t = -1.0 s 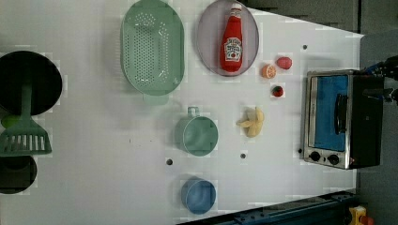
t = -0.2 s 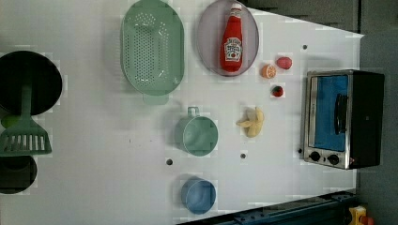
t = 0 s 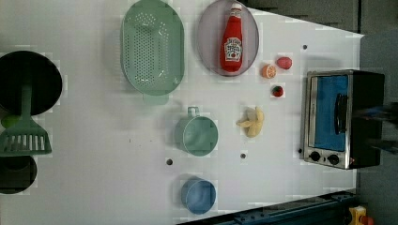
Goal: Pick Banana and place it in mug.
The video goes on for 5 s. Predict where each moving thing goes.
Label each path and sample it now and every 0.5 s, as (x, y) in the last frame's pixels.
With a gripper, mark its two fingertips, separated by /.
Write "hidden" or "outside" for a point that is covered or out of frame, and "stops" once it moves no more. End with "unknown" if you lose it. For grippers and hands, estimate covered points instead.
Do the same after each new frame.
yellow peeled toy banana: (252, 122) (252, 122) (252, 123) (252, 123) (252, 124) (271, 126) (299, 129) (327, 132) (310, 139) (254, 161) (214, 155)
robot gripper: (353, 114)/(368, 142) (296, 128)/(313, 146) (267, 131)/(283, 143) (260, 125)/(271, 134) (253, 120)/(259, 126) (270, 120)/(276, 125) (298, 123)/(305, 129) (326, 126)/(335, 132) (308, 131)/(318, 138) (249, 153)/(259, 159) (211, 147)/(221, 153)

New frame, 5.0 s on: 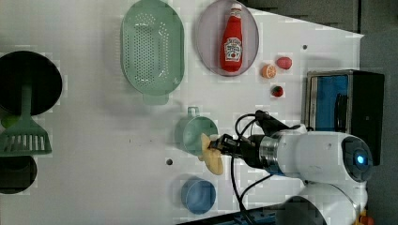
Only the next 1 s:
yellow peeled toy banana: (211, 154) (199, 135) (196, 130)
robot gripper: (208, 146)/(218, 152) (205, 138)/(226, 152) (216, 130)/(240, 146)

